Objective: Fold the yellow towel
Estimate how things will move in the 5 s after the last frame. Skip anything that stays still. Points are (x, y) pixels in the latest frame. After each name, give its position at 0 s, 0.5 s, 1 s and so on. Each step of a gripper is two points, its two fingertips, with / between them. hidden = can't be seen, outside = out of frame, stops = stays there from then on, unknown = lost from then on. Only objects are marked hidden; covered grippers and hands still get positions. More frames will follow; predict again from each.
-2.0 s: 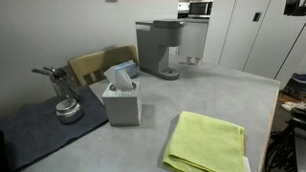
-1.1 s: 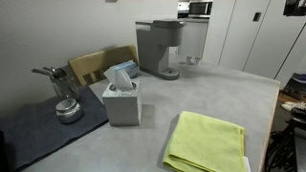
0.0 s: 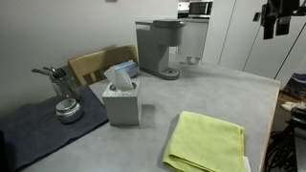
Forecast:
gripper: (267, 39)/(281, 35) (267, 40)/(280, 37) (254, 57)/(264, 56) (247, 79)/(258, 79) (246, 84)/(257, 85) (241, 93)/(257, 97) (223, 102)/(231, 112) (221, 103)/(227, 114) (226, 109)/(231, 121) (225, 112)/(229, 124) (216, 113)/(218, 128)

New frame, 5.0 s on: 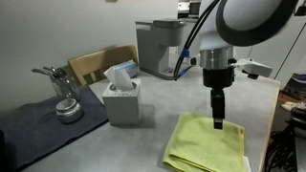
yellow towel: (207, 145) (207, 145) (207, 145) (207, 145) (207, 145) (207, 145) (207, 145) (207, 145) (207, 145) (205, 140) (205, 131)
gripper: (216, 113)/(218, 128) (218, 111)/(218, 126) (220, 109)/(217, 122) (223, 122)/(220, 130) (221, 121)/(217, 128) (214, 117)/(211, 123) (216, 119)/(212, 125) (216, 124)/(214, 129) (215, 127)/(215, 129) (212, 121)/(212, 122) (213, 110)/(212, 111)

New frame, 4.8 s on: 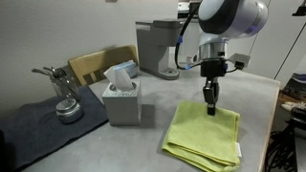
yellow towel: (204, 135) (206, 126) (208, 123) (209, 122) (211, 116) (212, 113) (209, 115) (207, 121) (209, 127) (213, 124) (215, 125)
gripper: (212, 114)/(212, 114) (216, 106)/(215, 106) (218, 103)/(217, 103) (217, 104)/(217, 104) (221, 99)/(220, 99) (222, 97)/(221, 97) (216, 98)/(216, 98) (214, 101)/(214, 101) (216, 106)/(216, 106) (221, 104)/(221, 105) (227, 95)/(226, 95)

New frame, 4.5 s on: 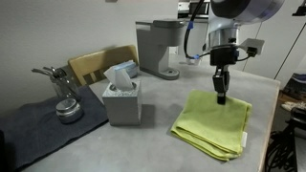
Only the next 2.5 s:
yellow towel: (214, 124) (215, 125) (217, 125) (218, 128) (216, 138) (216, 139)
gripper: (222, 104)/(221, 104) (227, 95)/(226, 95) (224, 95)/(223, 96) (221, 111)/(221, 112) (221, 137)/(221, 148) (218, 136)/(220, 153)

